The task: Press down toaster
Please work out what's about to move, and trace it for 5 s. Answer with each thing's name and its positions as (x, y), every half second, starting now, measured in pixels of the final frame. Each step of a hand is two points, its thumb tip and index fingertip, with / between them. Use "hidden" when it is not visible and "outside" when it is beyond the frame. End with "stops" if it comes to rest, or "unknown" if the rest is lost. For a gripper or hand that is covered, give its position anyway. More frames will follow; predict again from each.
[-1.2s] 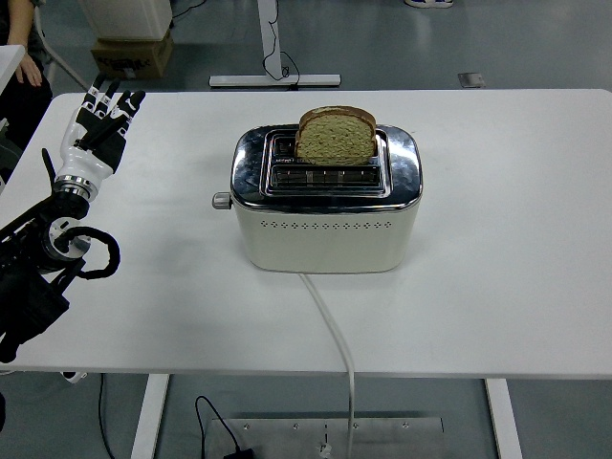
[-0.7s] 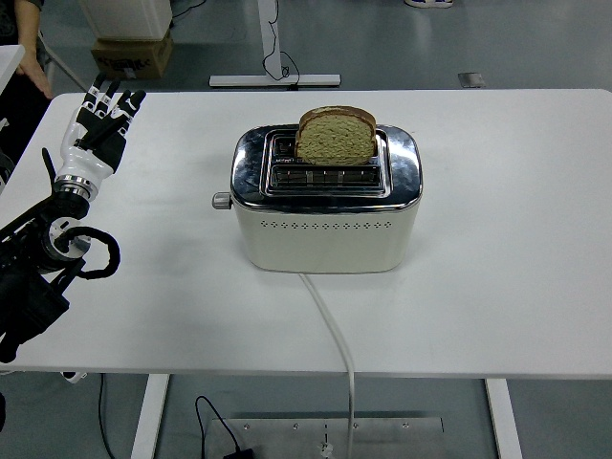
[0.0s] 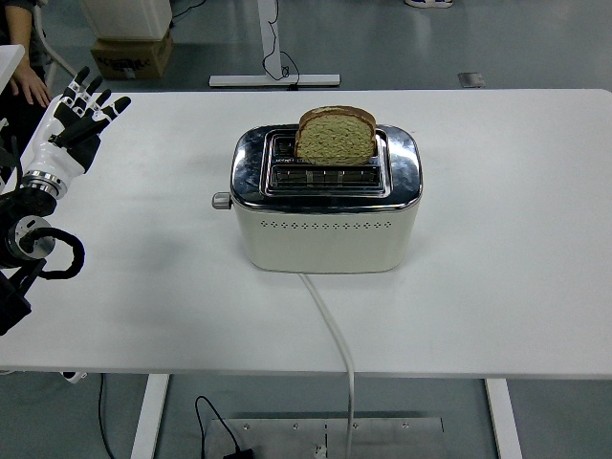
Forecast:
silver toaster lever: (222, 201) (222, 201) (222, 201) (222, 201) (222, 201) (222, 201) (222, 201) (222, 201) (223, 203) (225, 208) (228, 214)
slice of bread: (336, 137) (336, 137) (336, 137) (336, 137) (336, 137) (336, 137) (336, 137) (336, 138) (337, 140) (337, 145) (338, 152)
black and white robot hand: (129, 99)/(87, 69) (137, 126)/(103, 74) (136, 157)/(117, 83) (140, 209)/(141, 122) (149, 250)/(169, 163) (162, 266)/(192, 178) (172, 275)/(206, 188) (178, 282)/(213, 196) (185, 284)/(220, 199) (191, 288)/(225, 203) (194, 295)/(229, 210)

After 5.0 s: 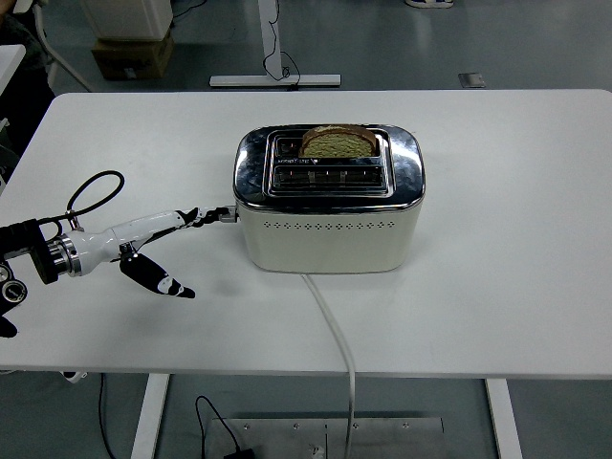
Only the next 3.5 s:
silver toaster lever: (228, 214) (230, 220) (226, 209) (224, 202) stops
slice of bread: (338, 152) (338, 158) (337, 145) (336, 138) stops
black and white robot hand: (194, 295)/(229, 210) (195, 304)/(228, 220) (193, 296)/(218, 214) (184, 268)/(197, 187) (167, 221)/(164, 144) (140, 155)/(114, 93) (125, 126)/(86, 86) (137, 114)/(96, 89)

